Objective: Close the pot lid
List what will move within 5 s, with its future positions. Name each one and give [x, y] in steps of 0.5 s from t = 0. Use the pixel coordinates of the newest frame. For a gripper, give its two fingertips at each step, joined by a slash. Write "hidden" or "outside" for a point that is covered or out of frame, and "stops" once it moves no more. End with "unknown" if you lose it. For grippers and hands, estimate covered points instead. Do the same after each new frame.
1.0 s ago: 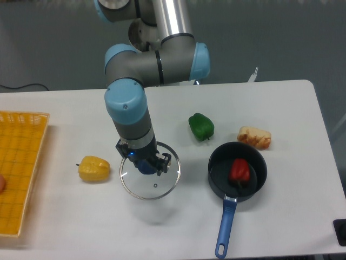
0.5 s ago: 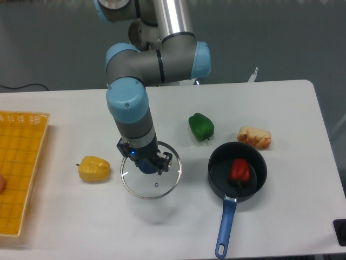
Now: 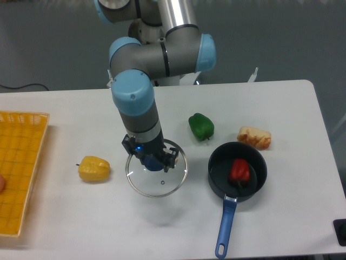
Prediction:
glass lid with blue knob: [157, 168] [167, 167] [190, 165] [209, 166] [226, 165] [232, 165] [234, 167] [237, 167] stops
gripper: [165, 169]/[147, 163] [174, 168]/[155, 162] [198, 167]/[179, 161] [220, 167]/[200, 161] [238, 166]/[218, 161] [244, 165]/[225, 160] [244, 167]/[225, 162] [248, 168]/[229, 162] [249, 168]/[230, 162] stops

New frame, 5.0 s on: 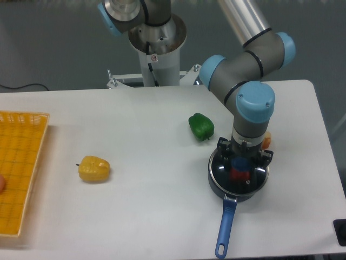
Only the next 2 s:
gripper: [251, 169]/[232, 163] [251, 170]/[231, 164] [252, 171]/[232, 165] [258, 170]/[228, 162] [257, 168]/[227, 159]

